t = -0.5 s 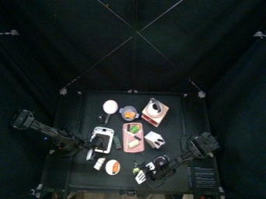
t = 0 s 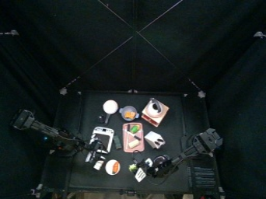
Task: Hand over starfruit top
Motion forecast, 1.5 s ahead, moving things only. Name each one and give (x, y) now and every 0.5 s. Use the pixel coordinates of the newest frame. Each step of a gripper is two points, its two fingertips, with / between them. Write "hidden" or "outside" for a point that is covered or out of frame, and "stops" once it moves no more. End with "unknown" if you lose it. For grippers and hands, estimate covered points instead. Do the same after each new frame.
green starfruit top: (133, 168) (128, 161) (125, 155) (124, 152)
robot's left gripper: (109, 152)/(104, 161) (115, 155)/(111, 165) (117, 151)/(115, 161) (119, 150)/(117, 161)
robot's right gripper: (131, 171)/(135, 165) (124, 165)/(127, 160) (126, 158)/(129, 153) (124, 152)/(126, 148)

